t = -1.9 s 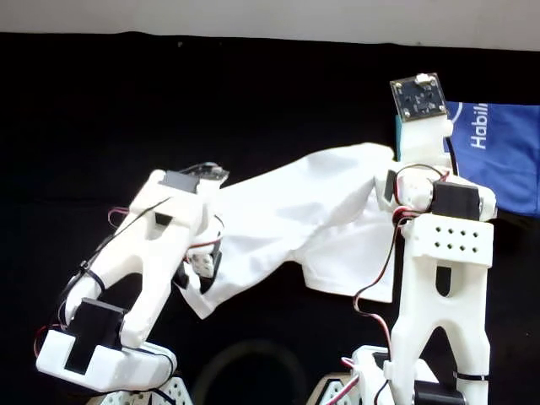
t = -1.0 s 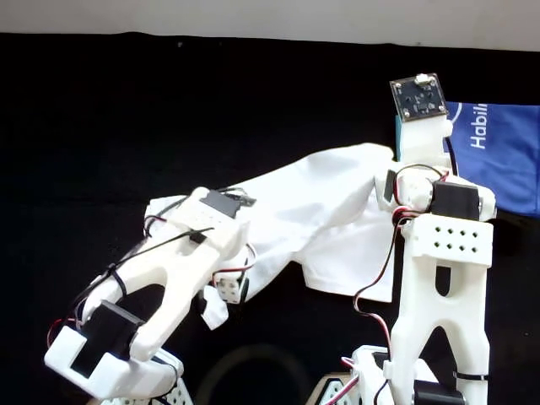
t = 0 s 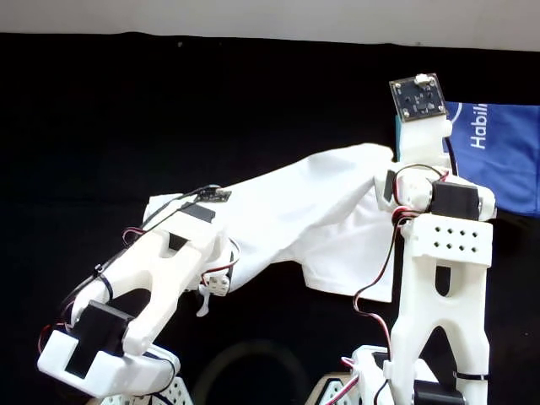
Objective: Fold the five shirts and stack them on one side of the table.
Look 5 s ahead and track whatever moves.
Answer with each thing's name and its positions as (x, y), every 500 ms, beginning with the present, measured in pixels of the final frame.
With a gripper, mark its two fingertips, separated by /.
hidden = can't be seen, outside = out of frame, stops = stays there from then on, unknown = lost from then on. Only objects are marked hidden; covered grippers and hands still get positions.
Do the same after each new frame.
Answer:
white printed T-shirt: (283, 224) (275, 208) (267, 192) (250, 176) (245, 167) (242, 185) (239, 203) (235, 212) (230, 215) (232, 220) (233, 228)
left gripper: (199, 295)/(205, 298) (148, 222)/(154, 224) (98, 149)/(104, 151) (62, 116)/(69, 117) (25, 112)/(34, 114) (45, 129)/(52, 130) (64, 145)/(71, 147) (84, 148)/(91, 149) (104, 141)/(111, 142) (111, 169)/(117, 170) (115, 221)/(122, 222)
right gripper: (388, 161)/(395, 159) (384, 137)/(392, 133) (381, 112)/(389, 108) (392, 89)/(402, 82) (418, 86)/(429, 77) (391, 86)/(401, 78) (364, 86)/(373, 80) (337, 96)/(346, 92) (311, 114)/(318, 111) (312, 135)/(318, 133) (320, 170)/(327, 168)

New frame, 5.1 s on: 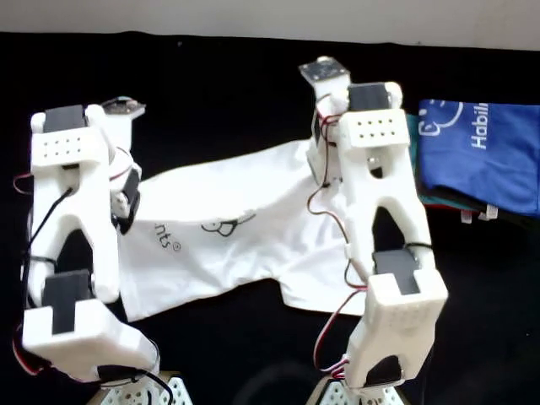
white printed T-shirt: (234, 230) (240, 236) (244, 240) (244, 241) (244, 241) (243, 239) (242, 235) (240, 232) (239, 223) (238, 211) (237, 198)
left gripper: (116, 232)/(123, 234) (131, 274)/(139, 275) (137, 294)/(144, 296) (137, 296)/(145, 299) (137, 302)/(151, 306) (133, 287)/(149, 291) (125, 256)/(141, 259) (117, 226)/(132, 228) (116, 221)/(129, 222) (119, 232)/(130, 233) (122, 243)/(131, 244)
right gripper: (321, 178)/(328, 175) (336, 220)/(343, 217) (356, 264)/(362, 262) (356, 267)/(363, 265) (354, 275)/(362, 272) (345, 260)/(354, 258) (332, 231)/(340, 228) (318, 202)/(327, 199) (314, 180)/(323, 177) (315, 162)/(326, 159) (317, 145)/(329, 141)

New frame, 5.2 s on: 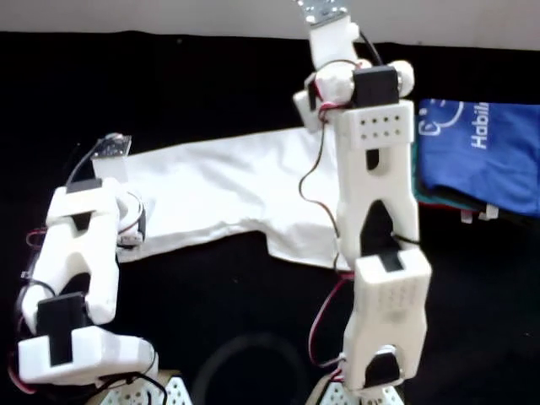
left gripper: (123, 247)/(131, 248) (110, 251)/(117, 252) stops
right gripper: (317, 138)/(330, 133) (296, 219)/(305, 215) (298, 237)/(306, 234) (302, 230)/(310, 227) (301, 229)/(309, 225) (299, 227)/(308, 223) (295, 229)/(305, 224) (289, 232)/(299, 226) (285, 224)/(296, 219) (286, 234)/(298, 227) (300, 231)/(311, 226)

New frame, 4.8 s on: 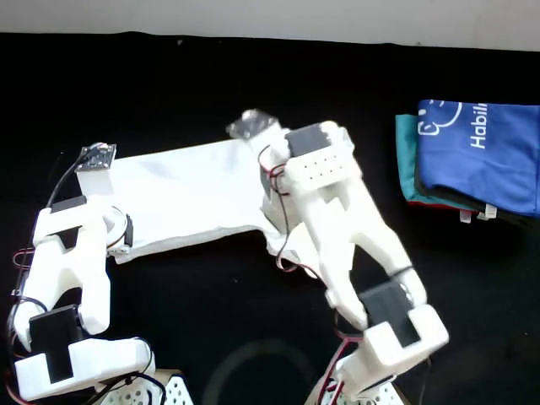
right gripper: (285, 235)/(296, 230) (323, 224)/(333, 220) (333, 205)/(343, 202) (323, 167)/(336, 163) (329, 143)/(343, 139) (334, 138)/(346, 134) (333, 150)/(345, 146) (301, 223)/(317, 216) (287, 262)/(306, 251) (295, 256)/(316, 242) (301, 256)/(313, 249)

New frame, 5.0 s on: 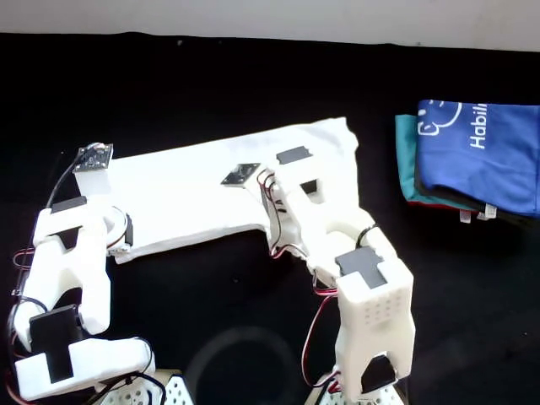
white printed T-shirt: (239, 191) (238, 190) (231, 183) (229, 181) (229, 181) (228, 181) (228, 181) (228, 181) (228, 181) (228, 181) (208, 185)
left gripper: (111, 252)/(118, 253) (111, 252)/(118, 253) (111, 252)/(118, 253) (111, 252)/(118, 253) (111, 252)/(118, 253) (111, 252)/(118, 253) (111, 252)/(118, 253) (111, 252)/(118, 253) (94, 219)/(104, 218) (104, 228)/(132, 218) (90, 225)/(111, 218)
right gripper: (301, 256)/(313, 249) (310, 249)/(316, 245) (305, 187)/(312, 183) (293, 168)/(303, 163) (299, 146)/(316, 142) (282, 161)/(295, 157) (264, 176)/(273, 173) (271, 160)/(280, 157) (300, 167)/(310, 164) (333, 232)/(342, 230) (342, 246)/(351, 243)

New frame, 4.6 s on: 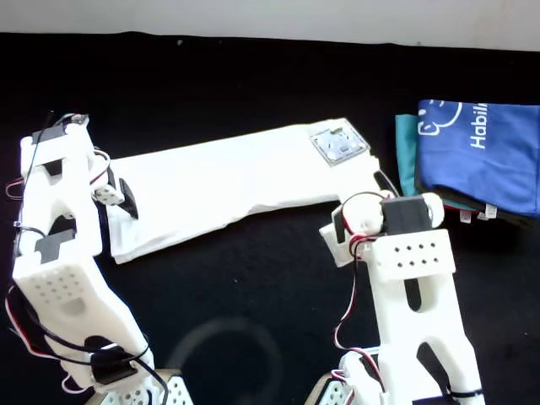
white printed T-shirt: (228, 181) (203, 186) (183, 189) (178, 189) (174, 188) (184, 186) (192, 183) (197, 181) stops
left gripper: (106, 230)/(138, 219) (86, 224)/(104, 218) (76, 217)/(83, 215) (107, 202)/(113, 202) (137, 188)/(144, 188) (202, 182)/(209, 184) (210, 164)/(230, 168) (191, 173)/(209, 177) (199, 188)/(209, 190) (219, 182)/(228, 186) (235, 208)/(243, 211)
right gripper: (340, 246)/(348, 243) (343, 246)/(351, 243) (345, 250)/(353, 247) (344, 270)/(352, 268) (344, 291)/(351, 289) (343, 280)/(351, 278) (343, 273)/(351, 270) stops

